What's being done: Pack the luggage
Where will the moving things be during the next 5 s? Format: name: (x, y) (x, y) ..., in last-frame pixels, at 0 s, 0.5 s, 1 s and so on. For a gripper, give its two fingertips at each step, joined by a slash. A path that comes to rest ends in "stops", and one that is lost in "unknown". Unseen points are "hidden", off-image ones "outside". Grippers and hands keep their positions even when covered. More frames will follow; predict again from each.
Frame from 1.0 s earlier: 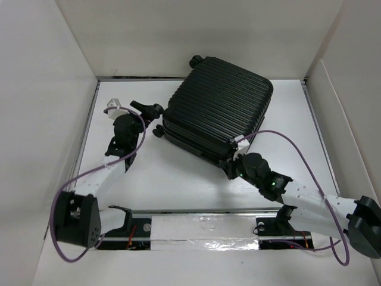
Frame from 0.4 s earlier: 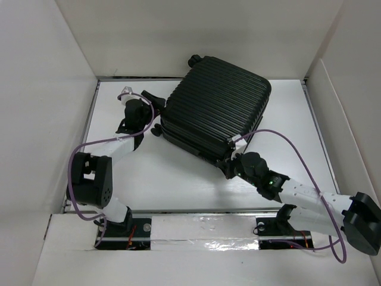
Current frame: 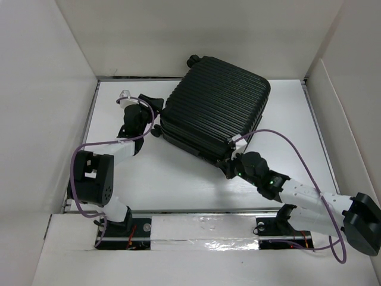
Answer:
black ribbed hard-shell suitcase: (214, 110) (223, 113) (224, 114) (228, 113) (234, 104) (235, 100) (235, 99) (233, 100) (231, 104) stops
robot's left gripper: (156, 108)/(163, 100) (172, 127)/(181, 122) (182, 139)/(191, 137) (212, 146)/(222, 146) (247, 138)/(256, 139) (249, 130)/(258, 130) (249, 129)/(257, 129) (247, 132)/(254, 131) (239, 137)/(251, 140) (221, 129)/(234, 131) (182, 126)/(199, 126)
robot's right gripper: (216, 163)/(216, 163) (223, 159)/(223, 159) (194, 169)/(194, 169) (222, 166)/(222, 166) (243, 153)/(243, 153) (237, 143)/(237, 143) (233, 138)/(233, 138) (219, 147)/(225, 150) (212, 162)/(223, 161) (218, 167)/(231, 166) (254, 150)/(257, 150)

